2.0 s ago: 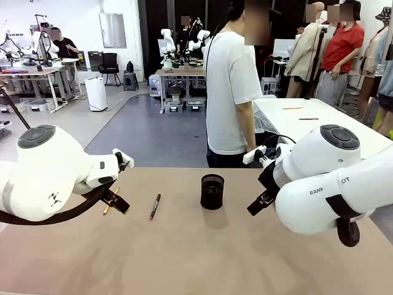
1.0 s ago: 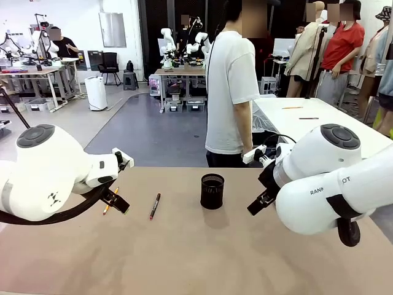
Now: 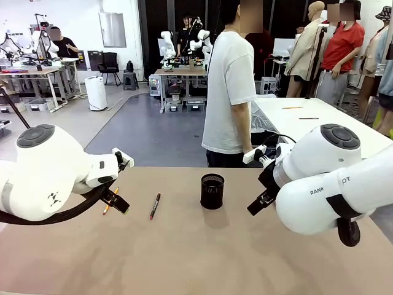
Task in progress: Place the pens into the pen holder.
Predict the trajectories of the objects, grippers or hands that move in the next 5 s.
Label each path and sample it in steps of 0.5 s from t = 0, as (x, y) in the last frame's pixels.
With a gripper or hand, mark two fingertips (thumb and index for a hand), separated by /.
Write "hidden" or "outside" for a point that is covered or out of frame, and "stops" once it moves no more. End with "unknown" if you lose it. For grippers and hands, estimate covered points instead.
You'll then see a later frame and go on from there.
robot's left gripper: (125, 212)/(105, 199) (125, 217)/(106, 204) (142, 208)/(128, 198) (122, 177)/(114, 165) (109, 157)/(102, 144) (96, 140)/(89, 129) (93, 135)/(85, 125) stops
robot's right gripper: (270, 197)/(250, 212) (262, 202)/(243, 217) (258, 201)/(241, 215) (266, 171)/(254, 185) (288, 148)/(280, 161) (300, 138)/(294, 150) (307, 138)/(300, 149) stops

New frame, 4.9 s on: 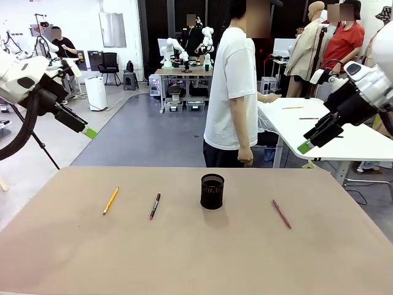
yellow pencil: (292, 108) (292, 108) (286, 107) (279, 105) (272, 104) hidden hidden hidden (273, 100) (273, 98) hidden
reddish pen: (309, 119) (309, 119) hidden hidden hidden hidden hidden (301, 103) hidden hidden hidden
hand on the left: (252, 163)/(248, 164) (246, 163)/(243, 165) (254, 144)/(252, 147) (263, 126)/(261, 129) (271, 107)/(270, 111) (272, 111)/(271, 115) (273, 114)/(272, 118) (275, 112)/(275, 116) (274, 104)/(274, 108) (279, 103)/(280, 107) (303, 119)/(305, 123)
hand on the right: (276, 99)/(281, 96) (283, 108)/(288, 108) (277, 107)/(282, 108) (271, 107)/(275, 107) (265, 106)/(269, 107) (280, 109)/(284, 111) (294, 112)/(300, 115) (297, 106)/(302, 105) (274, 100)/(277, 101) (268, 96)/(271, 98) outside
robot's right gripper: (307, 139)/(300, 150) (307, 139)/(300, 150) (299, 148)/(284, 156) (294, 165)/(271, 169) (299, 177)/(274, 179) (298, 178)/(274, 180) (287, 191)/(263, 193) (282, 200)/(259, 202) (285, 199)/(262, 200) (286, 202)/(263, 203) (285, 203)/(263, 204)

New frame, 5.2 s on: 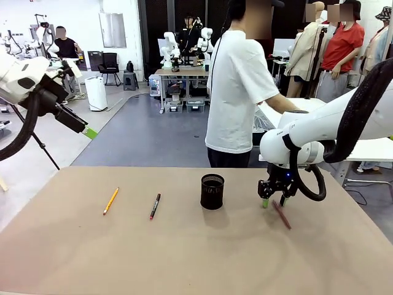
reddish pen: (282, 214) (281, 215) (279, 212) (265, 186) (256, 165) (256, 155) (242, 146) (218, 149) (210, 165) (208, 190) (208, 189)
yellow pencil: hidden hidden (268, 95) (261, 95) (255, 100) (252, 109) (243, 115) hidden (219, 129) hidden (237, 141)
reddish pen: hidden hidden hidden (257, 96) (256, 101) (254, 110) (239, 118) (218, 125) (209, 129) (192, 132) (190, 148)
black marker with red end: hidden hidden hidden hidden hidden (254, 111) (240, 118) (220, 125) (216, 129) hidden hidden
hand on the left: (312, 125)/(315, 130) (312, 121)/(315, 125) (284, 104)/(285, 108) (256, 129)/(255, 133) (250, 146)/(247, 150) (251, 137)/(249, 142) (243, 119)/(242, 123) (217, 125)/(214, 130) (207, 127)/(204, 132) (188, 125)/(187, 129) (185, 136)/(183, 140)
hand on the right: outside outside (265, 93)/(268, 96) (260, 95)/(263, 97) (256, 100)/(258, 102) (255, 108)/(256, 111) (242, 115)/(243, 119) (219, 124)/(218, 128) (220, 130)/(219, 135) (235, 135)/(235, 140) (239, 136)/(239, 142)
robot's right gripper: (282, 204)/(265, 205) (277, 205)/(271, 205) (274, 207)/(272, 207) (256, 176)/(254, 176) (244, 142)/(243, 143) (251, 137)/(250, 138) (238, 127)/(237, 128) (213, 135)/(213, 136) (207, 145)/(207, 146) (212, 147)/(213, 152) (242, 134)/(247, 139)

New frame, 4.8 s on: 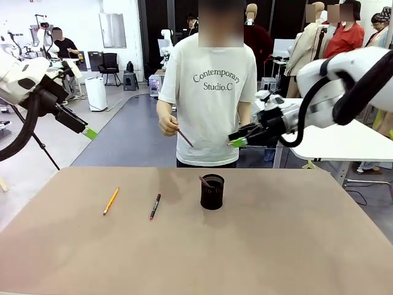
yellow pencil: (236, 141) (239, 140) (239, 139) (224, 133) (211, 134) (207, 145) (206, 161) (205, 177) (205, 181) stops
reddish pen: (184, 136) (201, 166) (206, 184) (208, 188) stops
black marker with red end: hidden (239, 140) (240, 138) (226, 133) (226, 136) (233, 141) (236, 141) (239, 142) (227, 137) (216, 137) (209, 158)
hand on the left: (177, 125)/(177, 129) (195, 152)/(193, 157) (190, 157)/(195, 156) (206, 140)/(207, 141) (209, 131)/(207, 134) (202, 139)/(202, 140) (198, 153)/(201, 149) (194, 167)/(200, 159) (210, 146)/(211, 145) (213, 135)/(211, 139) (203, 148)/(201, 153)
hand on the right: (240, 135)/(239, 140) (238, 138)/(238, 144) (238, 137)/(237, 143) (224, 133)/(223, 138) (225, 137)/(222, 143) (232, 141)/(229, 148) (235, 140)/(233, 147) (238, 140)/(238, 146) (228, 136)/(227, 141) (226, 138)/(224, 143) (237, 145)/(236, 151)
robot's right gripper: (228, 138)/(232, 143) (260, 134)/(263, 140) (282, 134)/(284, 142) (290, 135)/(291, 143) stops

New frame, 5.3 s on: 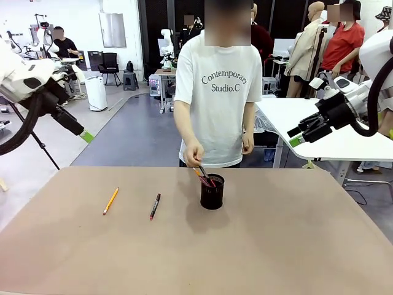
yellow pencil: (111, 201) (111, 201) (111, 201) (111, 201) (111, 201) (111, 201) (111, 201) (111, 201) (110, 201) (111, 200) (119, 193)
black marker with red end: (207, 175) (208, 178) (210, 181) stops
hand on the left: (200, 160)/(198, 165) (198, 162)/(196, 167) (196, 164)/(193, 169) (194, 166)/(190, 170) (186, 161)/(183, 165) outside outside outside outside outside outside
hand on the right: (244, 147)/(243, 153) (247, 152)/(247, 157) (250, 157)/(251, 162) (251, 160)/(255, 165) (245, 161)/(246, 166) outside outside outside outside outside outside
robot's left gripper: (89, 139)/(80, 129) (96, 150)/(79, 140) (104, 174)/(83, 166) (112, 181)/(91, 175) (112, 182)/(91, 176) (118, 188)/(96, 186) (121, 191)/(100, 189) (123, 193)/(102, 190) (118, 195)/(108, 194) (115, 195)/(113, 194) (122, 193)/(120, 192)

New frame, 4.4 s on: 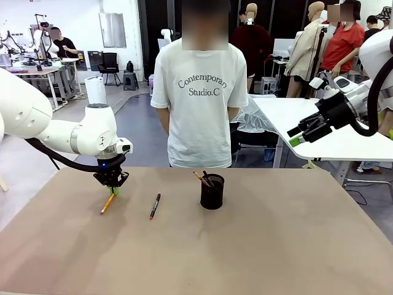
yellow pencil: (109, 201) (117, 194) (125, 187) (131, 182) (131, 181) (131, 180) (158, 161) (186, 142) (205, 130) (203, 134) (209, 147)
robot's left gripper: (115, 194)/(113, 194) (117, 195)/(115, 194) (136, 179)/(134, 179) (143, 171)/(143, 171) (140, 171)/(140, 170) (142, 169)/(142, 169) (169, 154)/(169, 154) (189, 131)/(189, 130) (206, 120)/(206, 119) (205, 123)/(205, 122) (211, 139)/(211, 138)

